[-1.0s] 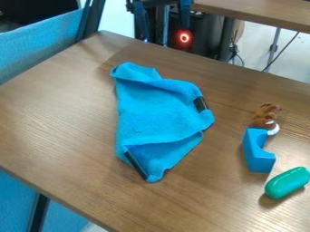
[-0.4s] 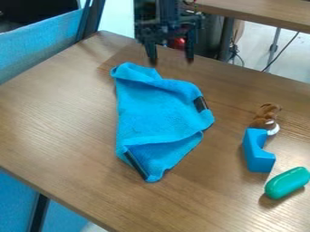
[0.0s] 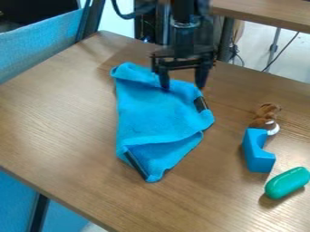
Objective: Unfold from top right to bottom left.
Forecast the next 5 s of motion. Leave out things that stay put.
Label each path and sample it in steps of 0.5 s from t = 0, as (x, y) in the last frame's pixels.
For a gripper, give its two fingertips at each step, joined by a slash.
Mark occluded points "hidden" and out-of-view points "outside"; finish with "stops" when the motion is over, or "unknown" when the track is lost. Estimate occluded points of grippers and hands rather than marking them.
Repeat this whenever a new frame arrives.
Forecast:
blue cloth: (157, 120) (157, 120) (157, 120) (157, 120) (158, 120) (158, 119) (155, 115) (147, 124) (133, 122) (119, 120) (108, 118)
black robot gripper: (166, 91)/(200, 90) (180, 97)/(214, 93) (190, 103)/(222, 99) (196, 111)/(225, 107) (201, 112)/(218, 107) (202, 107)/(209, 105) (193, 82)/(201, 79) (130, 72)/(137, 70) (92, 75)/(100, 73) (55, 78)/(63, 76) (32, 79)/(44, 78)

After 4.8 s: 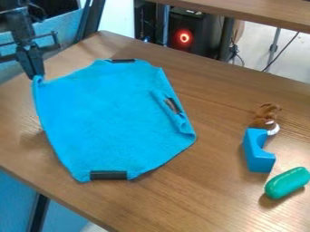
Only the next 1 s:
blue cloth: (111, 118) (102, 117) (94, 116)
black robot gripper: (33, 80)/(41, 77) (32, 77)/(49, 79) (31, 74)/(58, 81)

